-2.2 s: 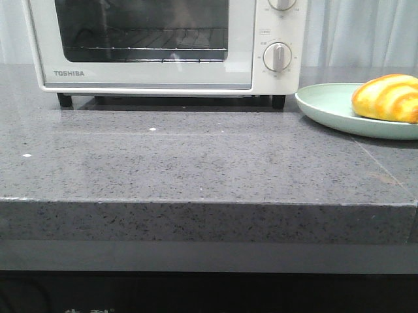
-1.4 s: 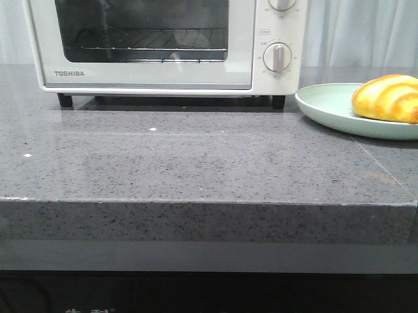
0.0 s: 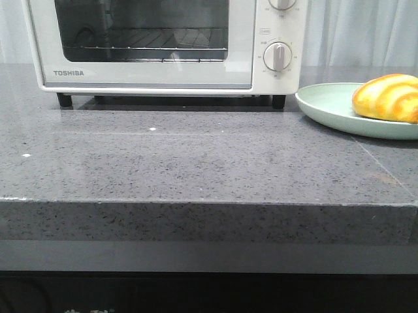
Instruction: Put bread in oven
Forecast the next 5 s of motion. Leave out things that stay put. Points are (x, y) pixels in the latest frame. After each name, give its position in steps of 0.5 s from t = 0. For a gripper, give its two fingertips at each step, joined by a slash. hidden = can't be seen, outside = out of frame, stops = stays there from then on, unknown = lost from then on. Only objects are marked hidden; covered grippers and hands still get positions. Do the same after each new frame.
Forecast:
white toaster oven door with glass window: (144, 39) (144, 39) (144, 39) (143, 40) (134, 57) (133, 115) stops
robot's left gripper: outside outside outside outside (114, 13)/(114, 13) (108, 99)/(108, 99) (52, 2)/(52, 2) outside stops
robot's right gripper: outside outside outside outside outside outside outside outside outside outside (381, 75)/outside

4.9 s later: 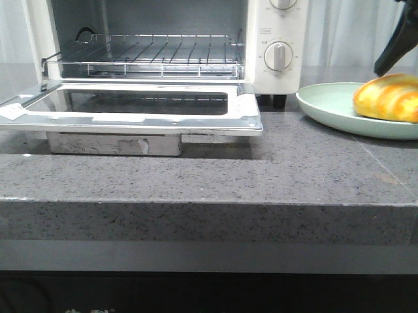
golden croissant bread: (389, 98) (384, 61) (380, 23) (320, 14) (222, 24) (158, 32) (155, 37) stops
robot's right gripper: (389, 70)/outside (381, 82)/(415, 100) (397, 22)/outside outside/(307, 8) outside/(175, 14) (152, 10)/(181, 31) (146, 5)/(186, 34) outside outside outside outside

